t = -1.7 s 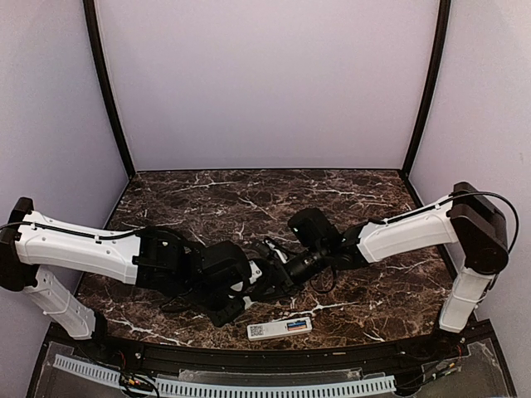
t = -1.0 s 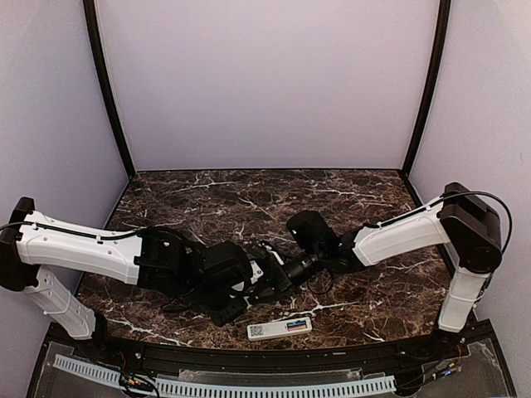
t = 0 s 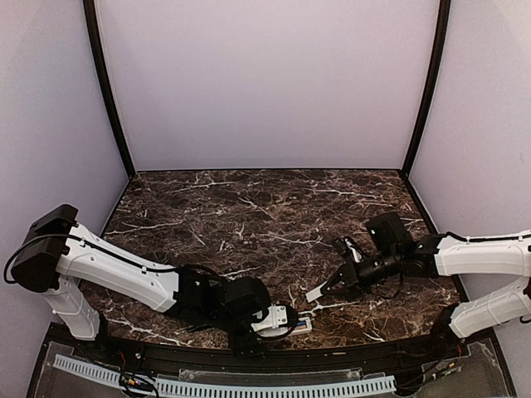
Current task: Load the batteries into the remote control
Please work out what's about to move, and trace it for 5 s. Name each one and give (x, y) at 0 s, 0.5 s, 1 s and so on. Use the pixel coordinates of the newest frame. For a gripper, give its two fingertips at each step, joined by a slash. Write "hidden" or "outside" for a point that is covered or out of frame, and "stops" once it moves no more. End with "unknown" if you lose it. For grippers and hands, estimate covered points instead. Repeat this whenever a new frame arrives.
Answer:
white remote control: (280, 328) (280, 328) (280, 328) (284, 323) (292, 315) stops
white battery cover: (316, 293) (319, 291) (318, 292) (314, 293) (310, 300) (308, 302) (308, 303) stops
robot's left gripper: (264, 316)/(267, 348) (264, 318)/(267, 346) (262, 323)/(265, 340) (261, 324)/(265, 335) (273, 314)/(279, 324) stops
robot's right gripper: (322, 291)/(322, 291) (325, 289)/(325, 289) (325, 291)/(325, 291) (323, 298)/(323, 298) (314, 299)/(314, 299) (313, 297)/(313, 297) (314, 299)/(314, 299) (312, 302)/(312, 302) stops

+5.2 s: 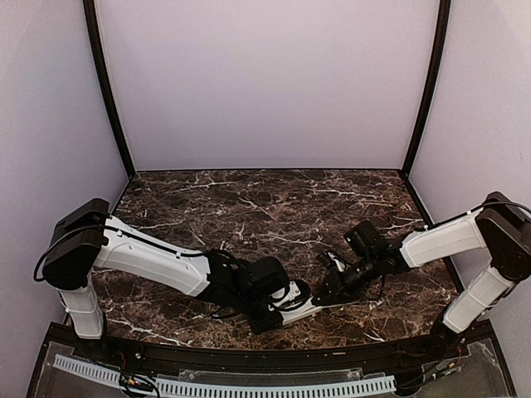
robot's right gripper: (312, 303)/(315, 304) (310, 300)/(317, 302) (314, 298)/(325, 299) (318, 297)/(321, 297) (315, 301)/(317, 301) (312, 300)/(318, 300) (316, 301)/(323, 300) (313, 295)/(321, 294) (313, 302)/(319, 302) (322, 291)/(329, 290) (316, 277)/(316, 277)

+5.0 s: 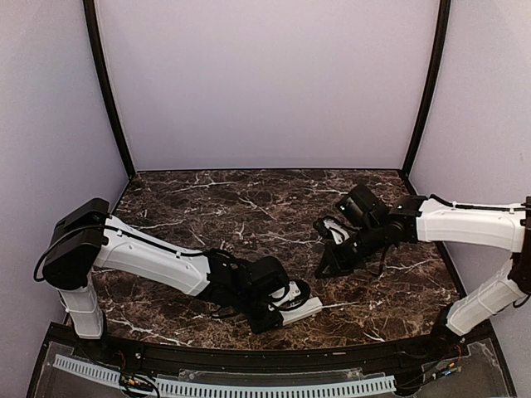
robot's left gripper: (275, 317)/(280, 328) (275, 317)/(280, 328) (275, 317)/(280, 328) (275, 314)/(282, 332) (287, 312)/(293, 327) (288, 312)/(293, 324) stops
robot's right gripper: (316, 276)/(316, 276) (317, 301)/(317, 301) (316, 283)/(321, 283) (320, 298)/(328, 297) (317, 299)/(325, 299) (313, 300)/(319, 300) (312, 302)/(319, 302) (311, 296)/(322, 295) (317, 285)/(317, 285) (308, 312)/(308, 312) (308, 297)/(308, 297)

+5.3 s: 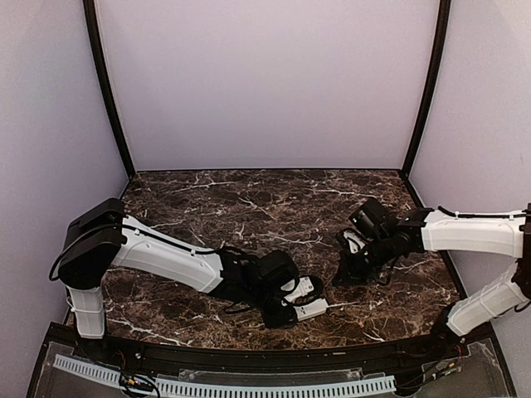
robot's left gripper: (292, 312)/(296, 323) (291, 310)/(297, 327) (274, 313)/(280, 334) (274, 316)/(277, 328) (275, 316)/(277, 327) (275, 316)/(277, 327) (274, 316)/(277, 328) (274, 316)/(277, 328) (274, 315)/(277, 329) (285, 307)/(288, 327) (303, 305)/(304, 320)
robot's right gripper: (333, 284)/(333, 284) (340, 297)/(340, 297) (340, 299)/(340, 299) (339, 301)/(339, 301) (333, 303)/(333, 303) (343, 303)/(343, 303) (327, 308)/(327, 308) (335, 299)/(337, 298) (320, 303)/(335, 304) (319, 308)/(324, 309) (320, 306)/(323, 307)

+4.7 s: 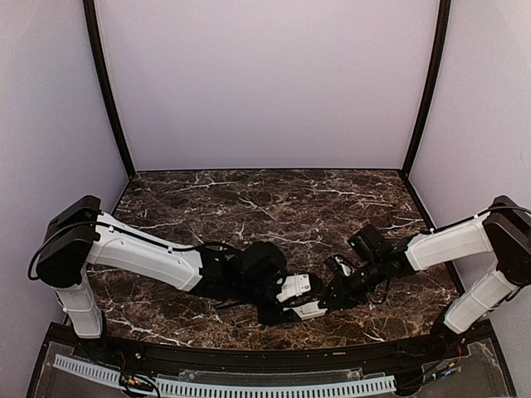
robot's left gripper: (297, 301)/(299, 320) (304, 306)/(305, 318) (306, 312)/(306, 319) (302, 304)/(303, 321) (293, 300)/(295, 316) (287, 301)/(289, 323) (270, 309)/(273, 327) stops
robot's right gripper: (319, 307)/(323, 308) (321, 306)/(323, 307) (320, 307)/(323, 308) (320, 306)/(325, 307) (321, 305)/(325, 306) (327, 296)/(333, 296) (341, 298)/(341, 298) (339, 300)/(339, 300) (346, 301)/(346, 301) (344, 303)/(344, 303) (322, 305)/(322, 305)

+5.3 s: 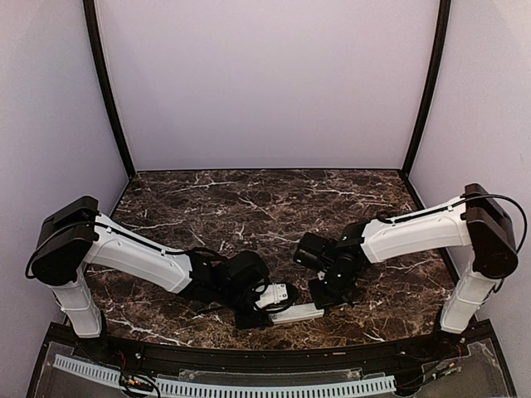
robot's left gripper: (270, 313)/(272, 325) (270, 313)/(272, 325) (270, 313)/(271, 325) (270, 313)/(271, 325) (270, 313)/(272, 328) (280, 310)/(282, 327) (284, 311)/(285, 326) (285, 312)/(287, 325) (286, 311)/(287, 325) (287, 312)/(288, 325) (285, 309)/(287, 329)
robot's right gripper: (325, 303)/(325, 303) (324, 281)/(324, 281) (320, 306)/(320, 306) (313, 298)/(313, 298) (327, 297)/(334, 297) (327, 303)/(335, 304) (322, 305)/(330, 306) (321, 305)/(326, 306) (320, 304)/(330, 306) (310, 307)/(327, 308) (309, 306)/(341, 306)

